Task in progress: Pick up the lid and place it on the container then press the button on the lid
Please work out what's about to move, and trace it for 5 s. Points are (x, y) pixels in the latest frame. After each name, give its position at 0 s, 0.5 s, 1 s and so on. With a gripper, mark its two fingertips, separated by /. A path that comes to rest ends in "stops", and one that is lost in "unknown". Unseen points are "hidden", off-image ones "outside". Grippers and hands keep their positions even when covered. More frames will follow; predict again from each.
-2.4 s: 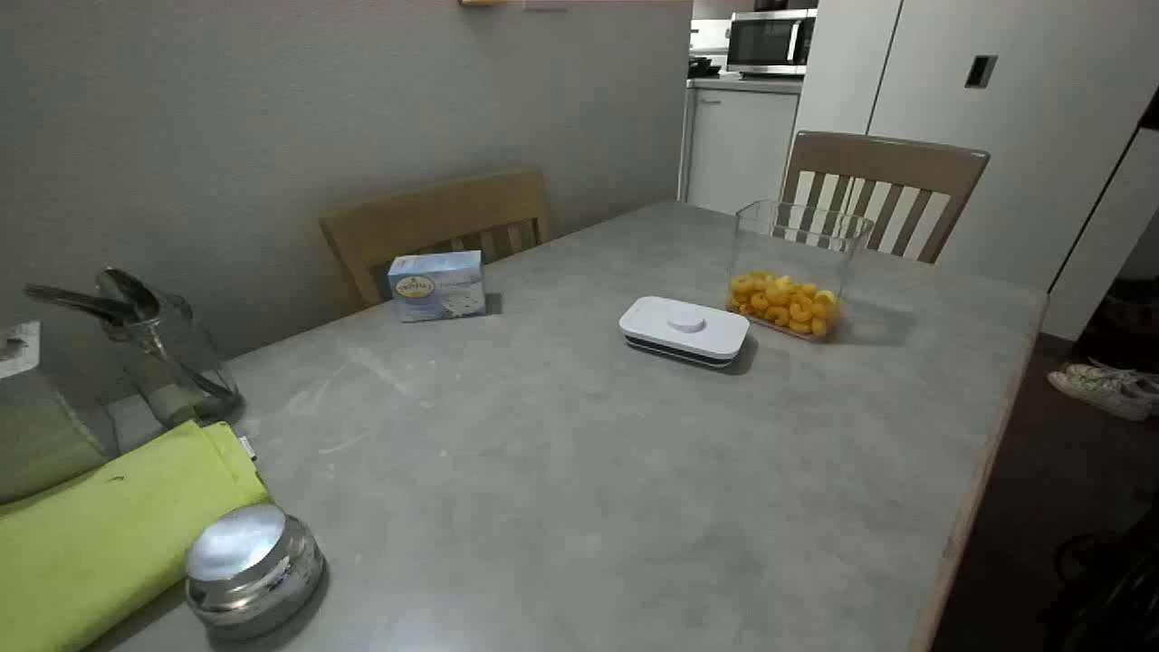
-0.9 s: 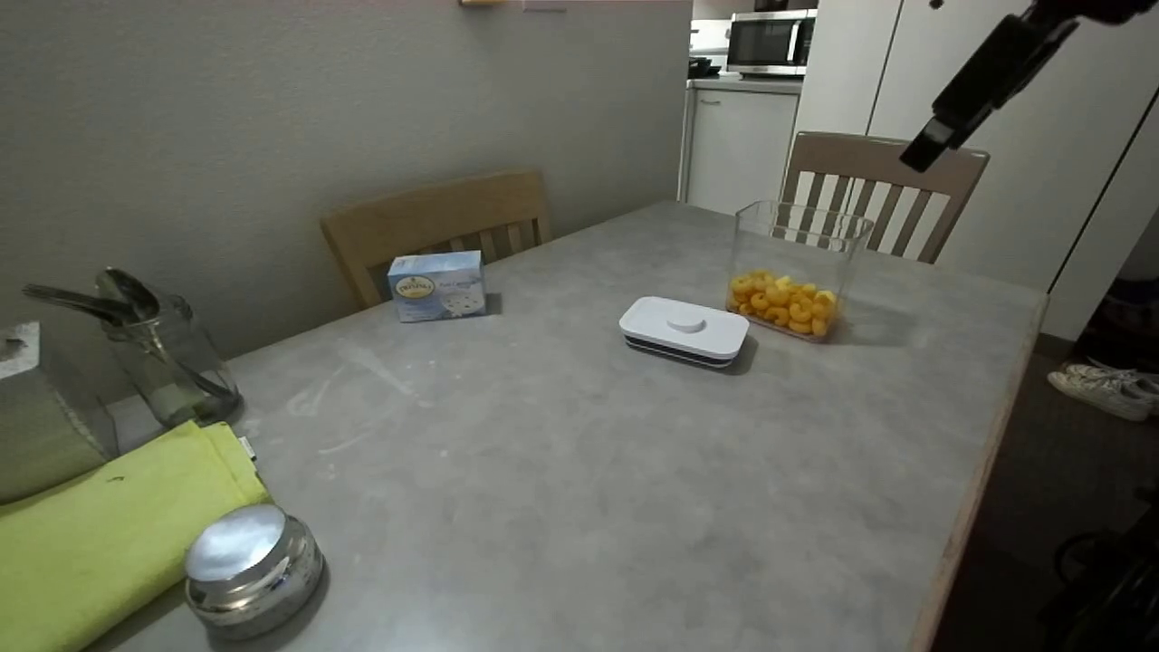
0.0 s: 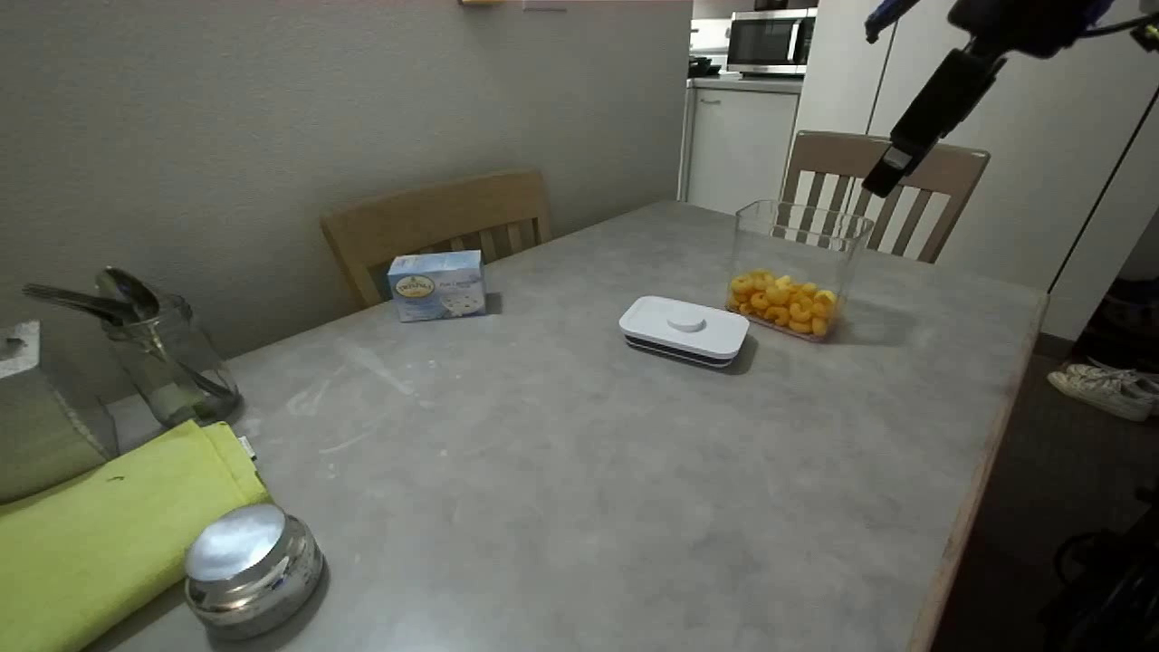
gripper: (895, 168)/(875, 189) (831, 151)/(824, 172) (782, 188)/(782, 217) (781, 216)/(777, 245) (720, 242)/(715, 273) (696, 243)/(690, 274) (686, 246)/(685, 280) (684, 271)/(681, 307) (685, 285)/(673, 319) (686, 283)/(669, 315) (709, 304)/(694, 331)

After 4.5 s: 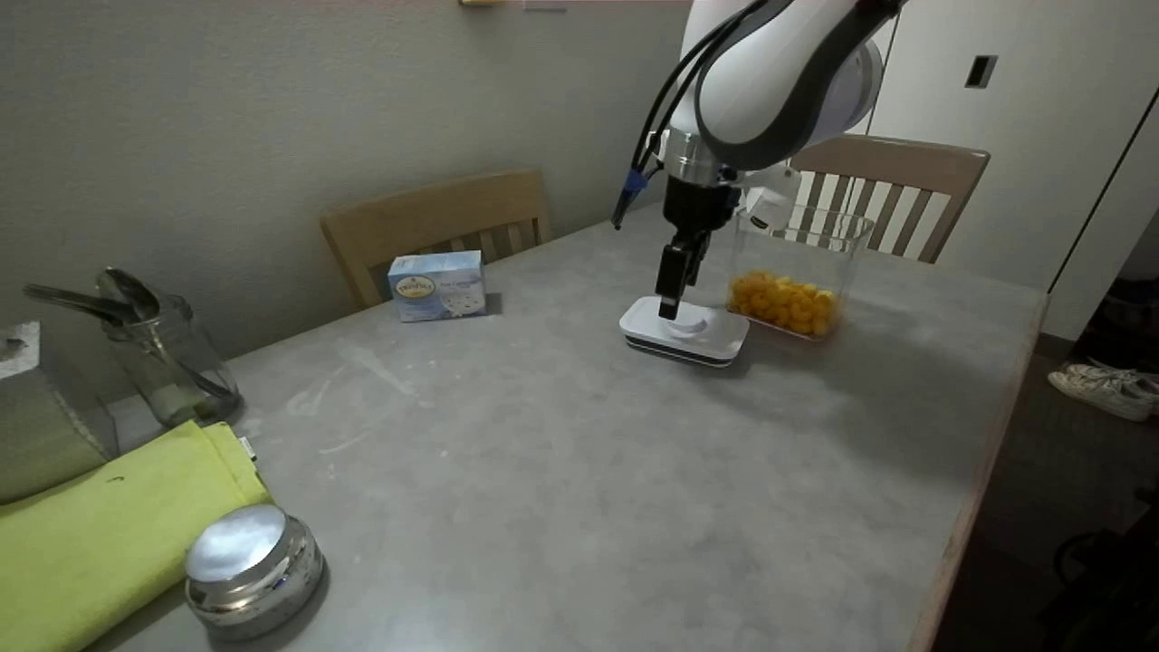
white push-button lid: (685, 330) (685, 330) (684, 330) (683, 330) (683, 330) (681, 331) (677, 327) (658, 264) (654, 168) (705, 140) (761, 180)
gripper: (685, 283)/(668, 315) (708, 302)/(692, 330) (709, 317)/(698, 335) (704, 302)/(687, 332) (690, 301)/(674, 329) (683, 308)/(670, 331) (676, 310)/(668, 325) (661, 255)/(652, 270) (649, 143)/(637, 158) (708, 112)/(690, 127) (764, 160)/(748, 174)

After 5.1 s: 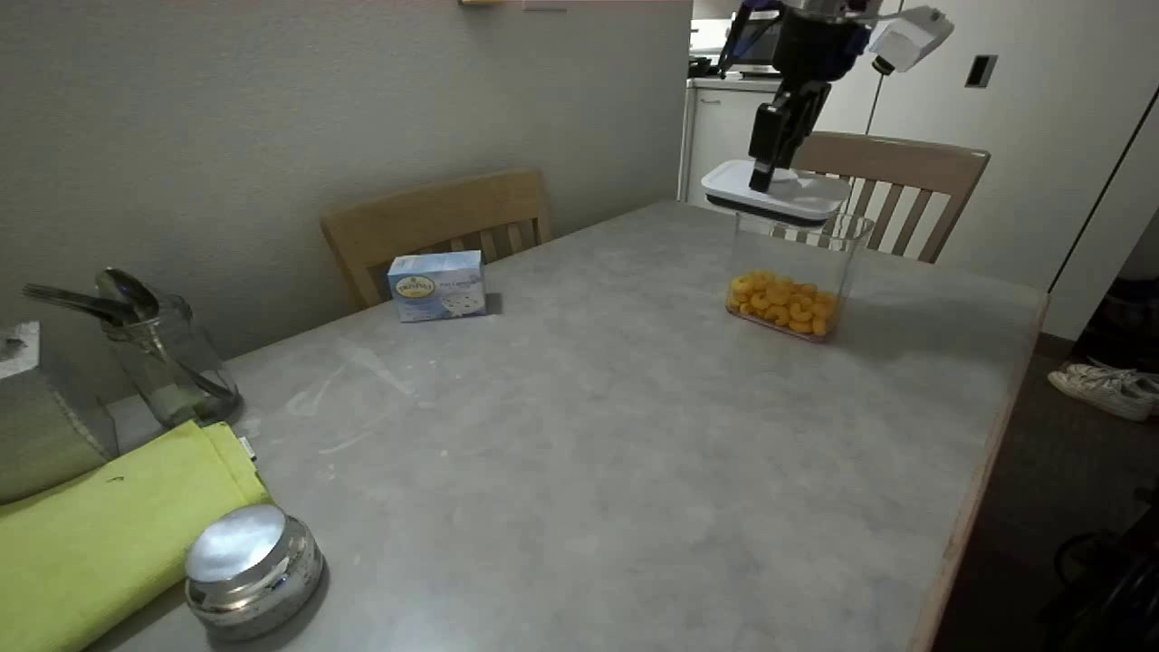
white push-button lid: (775, 194) (819, 211) (817, 203) (802, 205) (805, 206) (806, 215) stops
gripper: (776, 173)/(760, 187) (822, 192)/(804, 204) (820, 183)/(802, 193) (803, 188)/(788, 196) (805, 189)/(791, 197) (811, 194)/(796, 202) (803, 202)/(789, 210) (807, 183)/(787, 200) (800, 181)/(784, 193) (796, 197)/(793, 199) (796, 203)/(795, 203)

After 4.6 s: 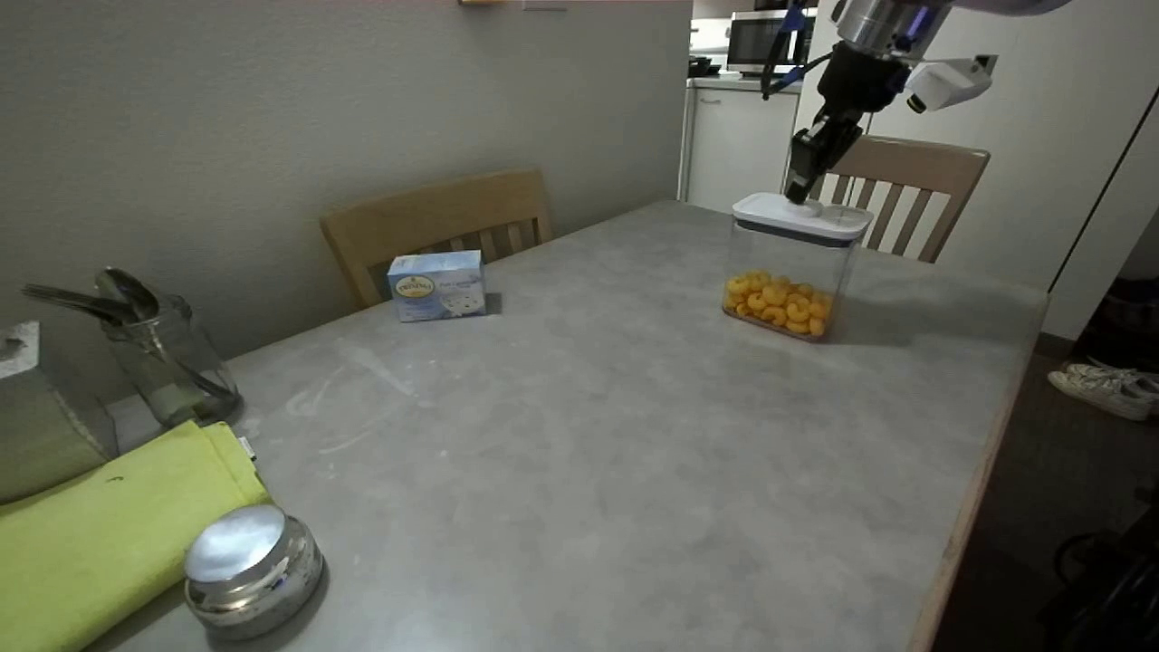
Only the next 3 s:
gripper: (795, 199)/(795, 199) (795, 207)/(795, 207) (793, 209)/(792, 209) (782, 181)/(782, 181) (748, 180)/(744, 181) (765, 179)/(751, 185) (780, 175)/(761, 183)

